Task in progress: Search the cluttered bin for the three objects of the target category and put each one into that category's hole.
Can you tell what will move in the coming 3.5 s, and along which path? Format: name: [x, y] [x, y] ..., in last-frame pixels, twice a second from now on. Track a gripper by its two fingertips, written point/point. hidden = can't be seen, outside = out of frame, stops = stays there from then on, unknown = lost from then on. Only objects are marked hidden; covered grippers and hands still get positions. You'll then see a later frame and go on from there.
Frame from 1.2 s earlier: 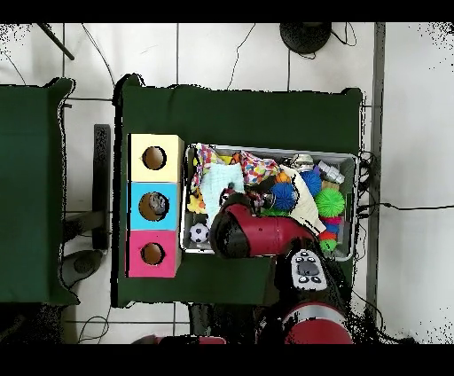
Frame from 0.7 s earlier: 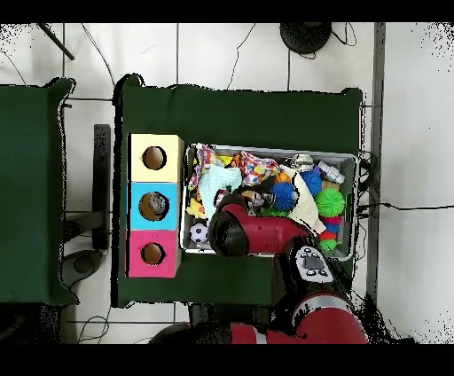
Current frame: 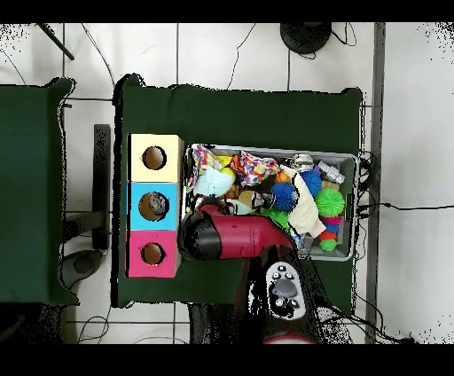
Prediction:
light blue cloth: [213, 190] [226, 196] [251, 194] [278, 201] [309, 207] [309, 206] [314, 216] [315, 217]
gripper: [219, 196]/[219, 196] [237, 198]/[237, 198] [257, 197]/[257, 197] [298, 208]/[298, 208] [329, 213]/[329, 213] [324, 207]/[325, 207] [299, 197]/[314, 204] [252, 196]/[269, 201]

